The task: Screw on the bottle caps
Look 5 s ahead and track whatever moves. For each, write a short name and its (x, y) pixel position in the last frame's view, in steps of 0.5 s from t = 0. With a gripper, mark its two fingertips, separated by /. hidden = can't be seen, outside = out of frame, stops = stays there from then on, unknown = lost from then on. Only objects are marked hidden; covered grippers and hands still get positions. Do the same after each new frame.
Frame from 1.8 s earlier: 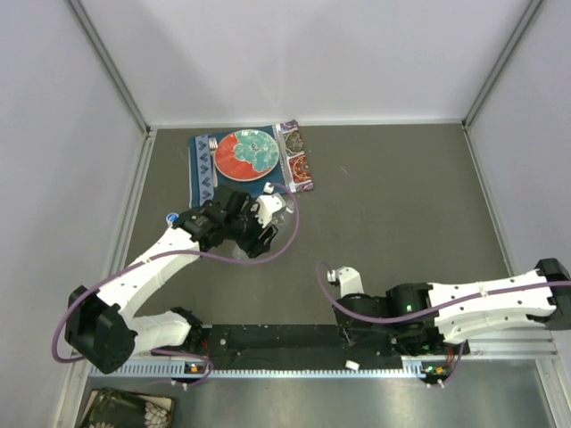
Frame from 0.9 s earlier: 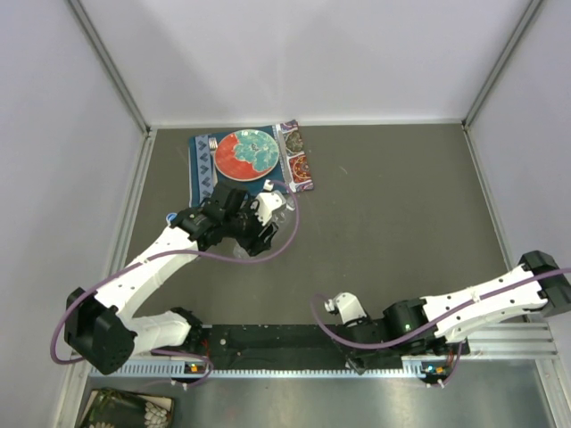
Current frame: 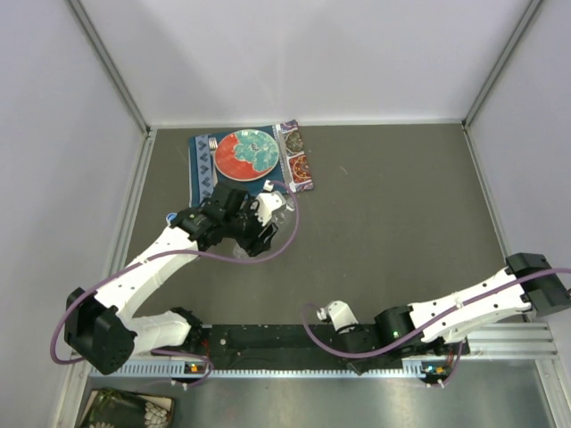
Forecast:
clear plastic bottle: (262, 232) (261, 230) (261, 228) (259, 224) (258, 221) (258, 224) (257, 228) (255, 228) (254, 226) stops
blue and white bottle cap: hidden hidden (301, 268) (296, 258) (300, 253) (294, 251) (294, 251) (294, 251) (294, 251) (294, 246) (290, 235)
robot's left gripper: (259, 231)/(270, 247) (258, 230)/(269, 246) (256, 227)/(267, 243) (252, 222)/(265, 237) (254, 223)/(266, 237) (254, 225)/(266, 240) (254, 233)/(266, 247) (248, 231)/(262, 243) stops
robot's right gripper: (350, 365)/(353, 362) (341, 314)/(341, 314) (301, 263)/(301, 263) (296, 256)/(296, 256) (296, 248)/(296, 248) (298, 244)/(300, 247) (310, 242)/(312, 242) (296, 238)/(296, 238) (292, 246)/(292, 246) (294, 249)/(294, 249) (296, 249)/(296, 249)

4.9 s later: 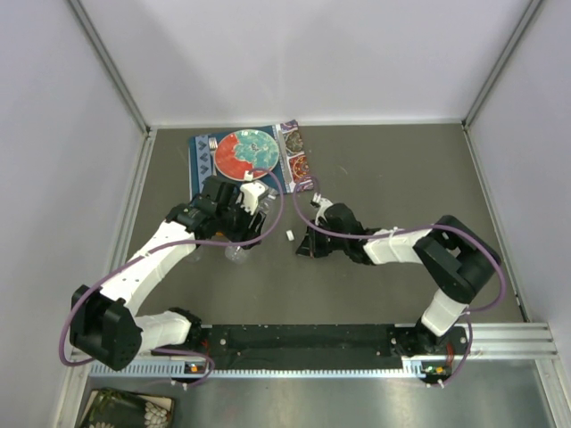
clear plastic bottle: (252, 225) (245, 221) (239, 219) (236, 218) (234, 218) (232, 218) (231, 220) (230, 224) (227, 229) (227, 230) (232, 233)
blue and white bottle cap: (290, 235) hidden hidden hidden (296, 260) (299, 274) hidden hidden hidden hidden (327, 224)
robot's left gripper: (245, 230)/(259, 241) (243, 229)/(257, 240) (234, 225)/(249, 234) (232, 225)/(247, 234) (230, 225)/(245, 234) (229, 224)/(244, 234) (228, 224)/(243, 233) (225, 229)/(240, 240) (223, 233)/(238, 245) stops
robot's right gripper: (297, 251)/(297, 251) (286, 226)/(296, 223) (285, 242)/(299, 232) (284, 244)/(295, 237) (288, 248)/(301, 242) (296, 267)/(311, 260) (294, 266)/(310, 257) (297, 283)/(311, 272) (297, 282)/(307, 274) (298, 279)/(303, 275) (324, 235)/(329, 232)

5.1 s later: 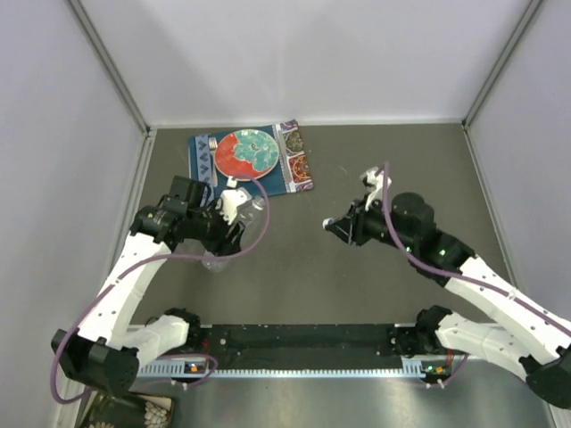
clear plastic bottle: (234, 235) (255, 241) (267, 240) (270, 238) (268, 238) (263, 238) (257, 237) (253, 236) (250, 226) (254, 219) (261, 223)
blue and white bottle cap: (327, 224) (322, 228) (323, 225) (320, 221) (316, 222) (311, 221) (306, 218) (303, 217) (301, 206) (304, 211) (312, 223)
robot's left gripper: (230, 237)/(241, 252) (259, 233)/(257, 258) (263, 236)/(263, 260) (268, 236)/(269, 259) (266, 235)/(268, 258) (261, 235)/(263, 258) (254, 231)/(258, 255) (249, 233)/(253, 257) (246, 220)/(252, 244) (267, 194)/(275, 219) (255, 214)/(262, 238)
robot's right gripper: (328, 225)/(333, 222) (319, 226)/(321, 220) (324, 234)/(325, 227) (322, 221)/(323, 214) (318, 224)/(320, 218) (314, 225)/(315, 219) (308, 219)/(309, 213) (304, 221)/(304, 216) (302, 212)/(303, 207) (292, 231)/(292, 228) (319, 225)/(319, 221)

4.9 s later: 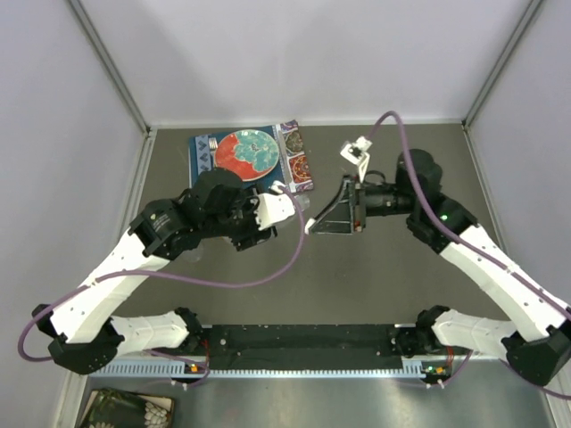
clear plastic bottle: (261, 218) (260, 237) (259, 249) (258, 257) (258, 260) (257, 261) (257, 261) (259, 264) (258, 268) (256, 269) (253, 266)
blue and white bottle cap: (310, 226) (320, 218) (320, 229) (317, 248) hidden hidden hidden (305, 256) (302, 260) stops
robot's left gripper: (259, 210)/(266, 234) (258, 223)/(262, 248) (256, 241)/(256, 265) (256, 251)/(256, 275) (257, 256)/(257, 279) (257, 256)/(257, 279) (257, 257)/(257, 280) (258, 260)/(257, 283) (255, 265)/(253, 287) (254, 265)/(252, 288) (252, 256)/(250, 280)
robot's right gripper: (310, 228)/(311, 225) (317, 224)/(318, 219) (321, 232)/(321, 224) (317, 250)/(316, 240) (310, 249)/(309, 240) (311, 257)/(309, 248) (309, 256)/(307, 246) (308, 258)/(306, 248) (305, 264)/(302, 255) stops

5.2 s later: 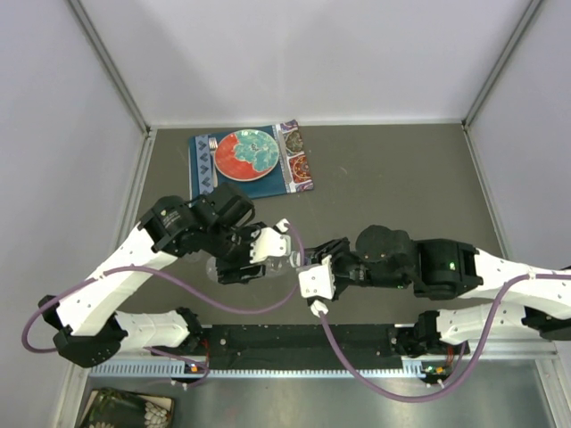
clear plastic bottle: (251, 265) (247, 268) (244, 268) (240, 269) (237, 266) (257, 251) (271, 237) (270, 242) (277, 239) (275, 217) (272, 201)
blue and white bottle cap: (296, 259) (293, 265) (291, 269) (288, 270) (283, 264) (282, 238) (281, 218) (277, 220) (277, 207) (270, 181) (263, 161)
robot's left gripper: (250, 256)/(249, 280) (247, 259)/(245, 283) (245, 256)/(243, 281) (240, 259)/(240, 283) (232, 256)/(233, 281) (234, 247)/(238, 272) (277, 228)/(280, 255) (278, 235)/(281, 261) (286, 228)/(291, 253) (277, 198)/(290, 219) (277, 193)/(292, 210)
robot's right gripper: (302, 266)/(301, 256) (300, 274)/(299, 264) (301, 278)/(299, 268) (297, 278)/(295, 269) (286, 275)/(286, 265) (282, 255)/(283, 244) (275, 229)/(274, 216) (269, 231)/(268, 219) (268, 218)/(268, 206) (258, 188)/(260, 177) (252, 173)/(257, 162)

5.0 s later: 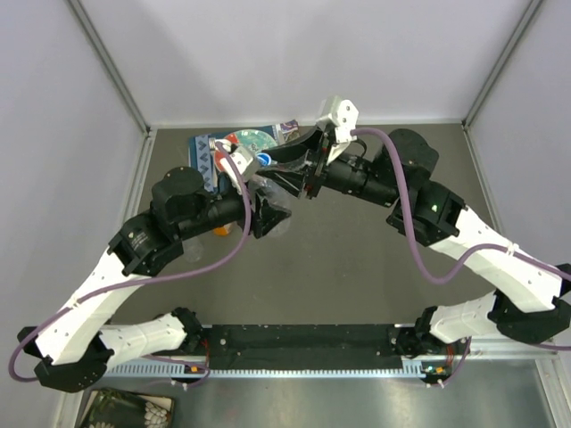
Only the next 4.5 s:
clear plastic bottle: (272, 201) (275, 208) (271, 204) (272, 207) (273, 210) (273, 212) (272, 213) (270, 213) (269, 221) (269, 213)
blue and white bottle cap: (263, 160) (266, 169) (259, 165) (258, 167) (257, 169) (256, 172) (255, 172) (254, 170) (254, 178) (260, 167)
robot's left gripper: (277, 193)/(292, 210) (277, 200)/(291, 218) (274, 192)/(288, 210) (276, 194)/(289, 213) (279, 201)/(290, 221) (279, 204)/(290, 223) (278, 204)/(288, 224) (276, 203)/(286, 222) (264, 183)/(283, 214) (264, 209)/(277, 245)
robot's right gripper: (252, 173)/(257, 162) (250, 192)/(257, 172) (278, 210)/(285, 183) (273, 204)/(281, 177) (257, 190)/(261, 167) (253, 194)/(254, 176) (252, 187)/(252, 179) (251, 187)/(251, 178) (253, 191)/(254, 182) (260, 180)/(260, 173)

